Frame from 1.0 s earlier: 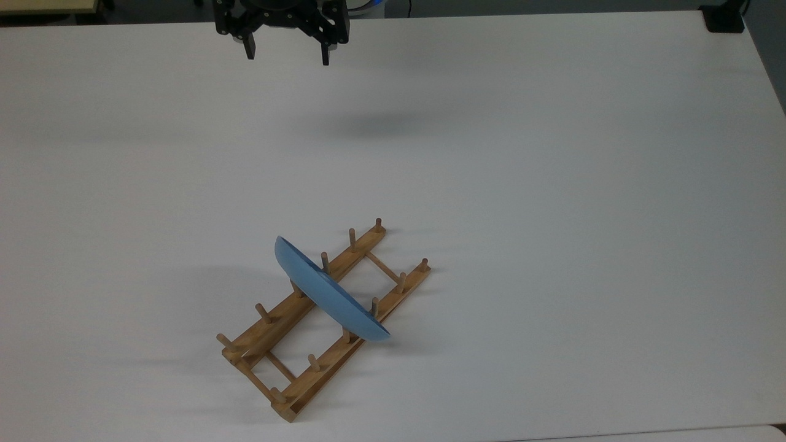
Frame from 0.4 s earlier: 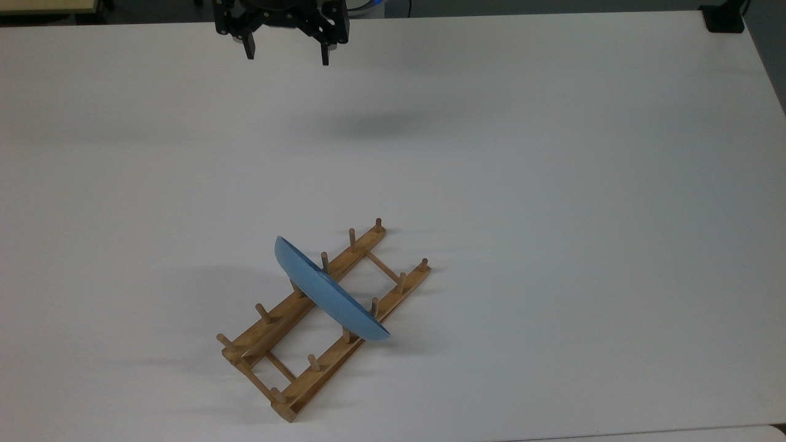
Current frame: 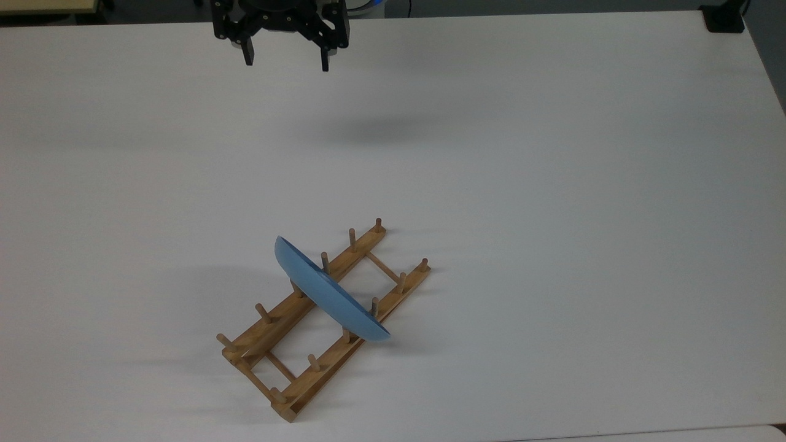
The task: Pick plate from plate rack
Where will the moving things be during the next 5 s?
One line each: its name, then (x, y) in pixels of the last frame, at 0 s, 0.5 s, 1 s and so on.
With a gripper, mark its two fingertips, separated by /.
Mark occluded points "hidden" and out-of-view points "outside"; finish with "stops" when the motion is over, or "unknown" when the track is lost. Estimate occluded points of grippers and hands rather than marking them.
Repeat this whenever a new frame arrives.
blue plate: (332, 290) (332, 290) (332, 290) (332, 290) (334, 298) (327, 299) (311, 278) (339, 243) (368, 185) (373, 123) (372, 119)
gripper: (253, 64)/(322, 69) (239, 130)/(313, 138) (255, 207)/(318, 220) (261, 242)/(304, 254) (272, 253)/(285, 257) (268, 254)/(272, 255) (238, 228)/(243, 230) (274, 198)/(279, 199) (304, 159)/(309, 159) (318, 127)/(321, 125) (335, 141)/(338, 139)

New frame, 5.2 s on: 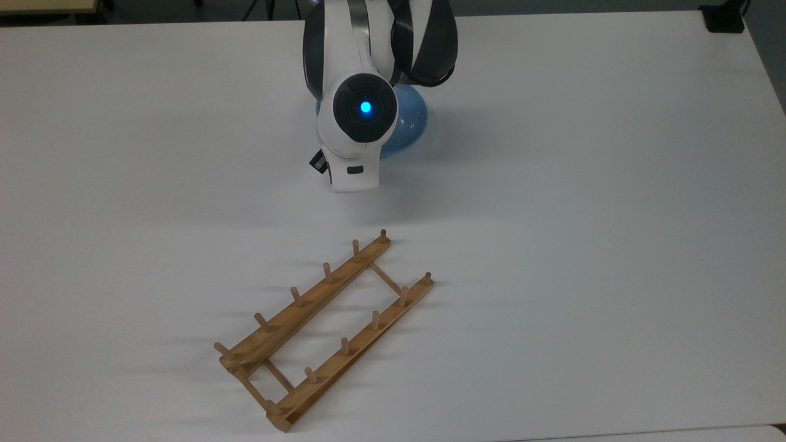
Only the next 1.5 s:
gripper: (336, 146)/(339, 143) (328, 155)/(343, 138) (300, 149)/(349, 122) (270, 81)/(337, 84)

